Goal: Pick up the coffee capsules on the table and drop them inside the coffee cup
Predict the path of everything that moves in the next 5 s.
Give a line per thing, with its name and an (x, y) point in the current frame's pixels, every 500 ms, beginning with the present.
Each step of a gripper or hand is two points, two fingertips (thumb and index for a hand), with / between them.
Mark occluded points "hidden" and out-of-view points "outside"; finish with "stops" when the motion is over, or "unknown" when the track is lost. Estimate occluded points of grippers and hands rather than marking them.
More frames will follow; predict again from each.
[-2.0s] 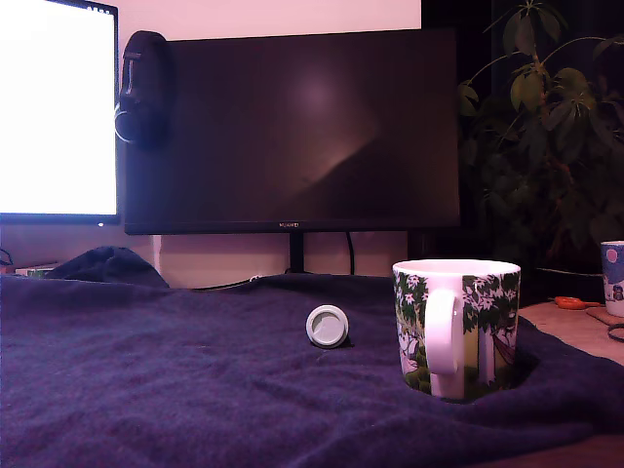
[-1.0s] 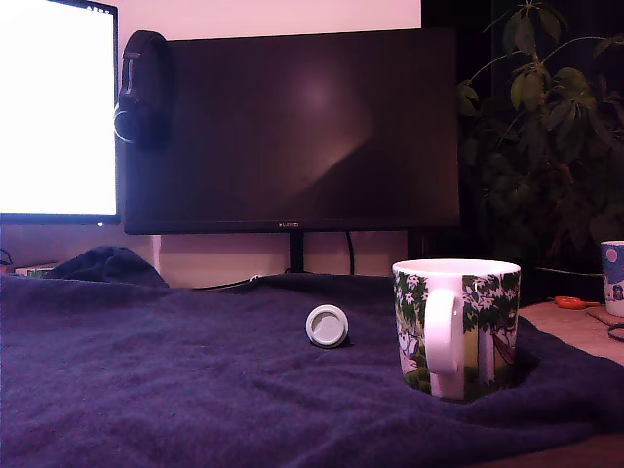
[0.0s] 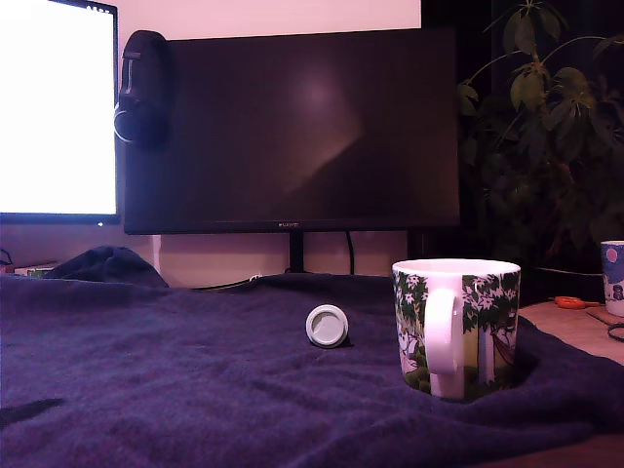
black robot gripper: outside outside (99, 263)/(103, 270) (111, 262)/(122, 268) (136, 257)/(164, 260) (159, 254)/(192, 254) (212, 257)/(258, 256) (260, 276)/(314, 278) (281, 280)/(349, 278) (304, 299)/(363, 292) (304, 332)/(364, 328)

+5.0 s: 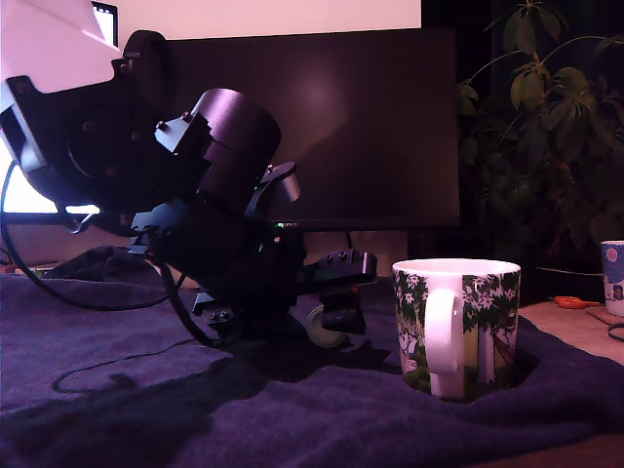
pale green coffee capsule: (328, 326) (330, 326) (331, 327) (339, 319) (338, 331) (338, 331) (338, 331) (338, 325) (337, 287) (345, 229) (381, 202)
pale green capsule lid: (327, 327) (326, 327) (325, 328) (330, 323) (315, 367) stops
black robot gripper: (304, 332)/(364, 328) (317, 333)/(359, 332) (330, 333)/(355, 337) (347, 314)/(365, 317) (327, 295)/(366, 294) (327, 294)/(369, 292) (335, 322)/(361, 324) (337, 321)/(358, 323) (337, 281)/(356, 282) (344, 218)/(363, 217) (380, 194)/(399, 189)

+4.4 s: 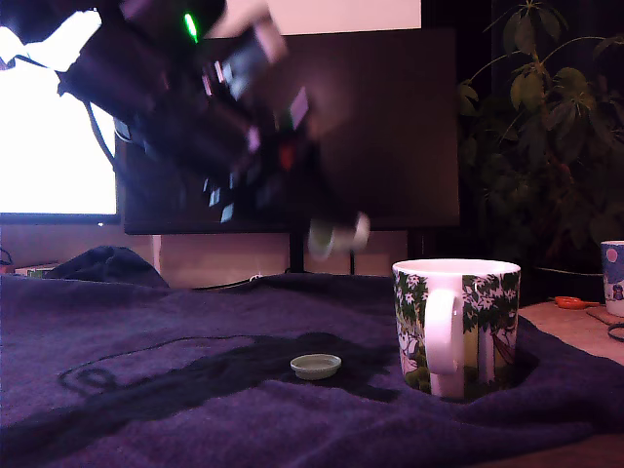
pale green coffee capsule: (337, 234) (373, 207) (409, 181) (442, 168) (440, 233) (437, 249) hidden hidden hidden hidden hidden
beige coffee capsule: hidden hidden hidden hidden hidden hidden hidden hidden hidden (363, 333) (273, 338)
black robot gripper: (337, 223)/(356, 222) (373, 199)/(392, 195) (408, 175)/(428, 167) (439, 163)/(461, 155) (437, 230)/(462, 225) (431, 247)/(464, 238) (424, 247)/(478, 242) (406, 208)/(442, 207) (335, 174)/(361, 174) (225, 179)/(247, 179) (153, 210)/(174, 208)
human hand: outside outside outside outside outside outside outside outside outside (286, 390)/(302, 283) (272, 347)/(231, 283)

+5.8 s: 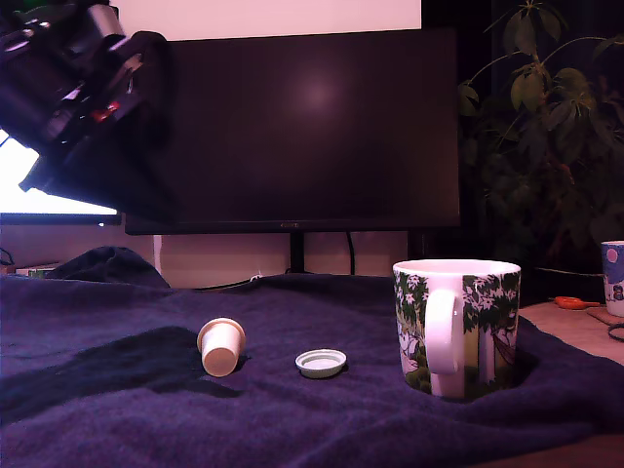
beige coffee capsule: (220, 346) (220, 346) (220, 346) (220, 346) (220, 346) (220, 346) (225, 345) (232, 344) (236, 337) (251, 304) (274, 243)
black robot gripper: (161, 220)/(179, 214) (174, 213)/(218, 198) (161, 208)/(228, 185) (153, 236)/(218, 217) (161, 270)/(230, 257) (178, 328)/(247, 316) (203, 351)/(253, 343) (219, 349)/(242, 348) (222, 342)/(244, 342) (235, 309)/(253, 314) (256, 247)/(270, 255)

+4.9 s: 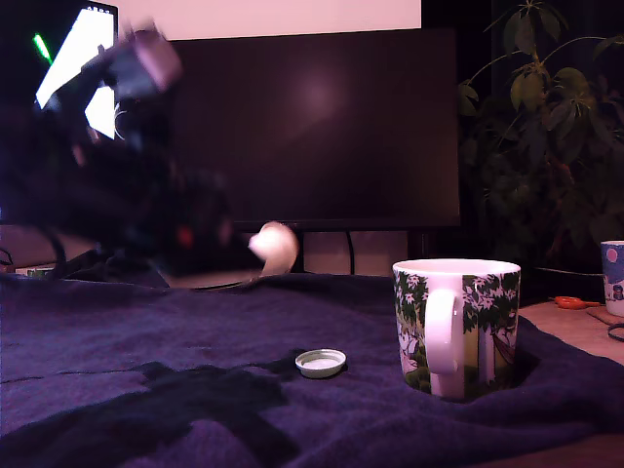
beige coffee capsule: (267, 251) (302, 211) (355, 131) (389, 163) (424, 196) (458, 228) (446, 241) (442, 245) hidden hidden hidden
black robot gripper: (249, 255)/(263, 263) (285, 213)/(294, 220) (332, 138)/(346, 133) (367, 169)/(382, 162) (401, 199)/(418, 192) (436, 229)/(454, 221) (424, 243)/(442, 235) (421, 246)/(458, 235) (422, 243)/(474, 231) (410, 225)/(438, 218) (373, 189)/(391, 182)

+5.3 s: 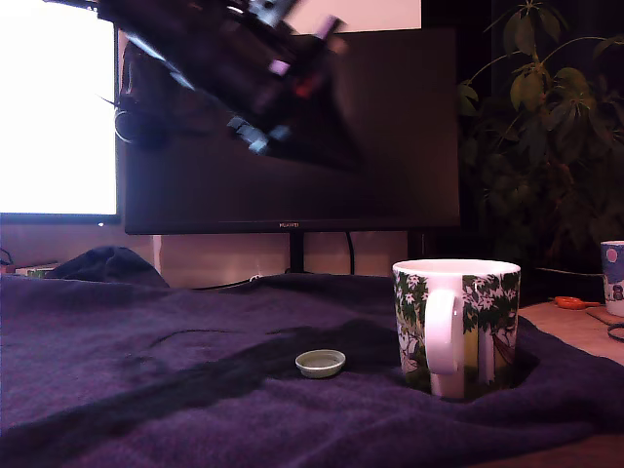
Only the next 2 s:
black robot gripper: (351, 167)/(363, 161) (246, 181)/(258, 177) (117, 191)/(124, 186) outside outside

